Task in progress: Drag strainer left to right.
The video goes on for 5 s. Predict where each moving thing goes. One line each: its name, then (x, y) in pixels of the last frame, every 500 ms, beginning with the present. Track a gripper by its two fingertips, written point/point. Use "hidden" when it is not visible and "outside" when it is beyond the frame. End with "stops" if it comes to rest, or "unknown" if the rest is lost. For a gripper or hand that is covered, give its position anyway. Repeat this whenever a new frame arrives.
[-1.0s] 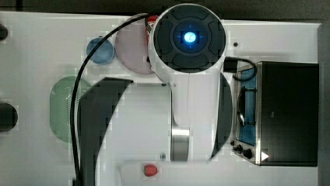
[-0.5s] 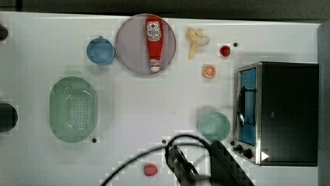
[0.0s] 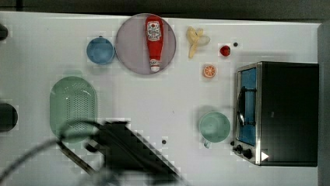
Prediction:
green oval strainer: (73, 109) (73, 109) (73, 109) (73, 109) (76, 110) (81, 110) (90, 110) (107, 109) (125, 109) (141, 109) (158, 110)
gripper: (152, 162)/(118, 130) (86, 139)/(66, 121) (75, 138)/(64, 116) (81, 124)/(78, 102) (89, 127)/(87, 107) (97, 121)/(97, 100) (106, 120)/(107, 100) (122, 120)/(123, 99) (138, 116)/(139, 96) (156, 115)/(158, 94) (173, 120)/(174, 99)

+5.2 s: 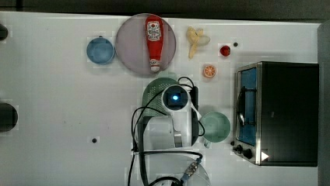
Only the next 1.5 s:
green oval strainer: (165, 110) (176, 111) (183, 111) (185, 111)
gripper: (178, 119)/(179, 99) (190, 119)/(190, 99) (199, 120)/(198, 100) (196, 116)/(185, 96)

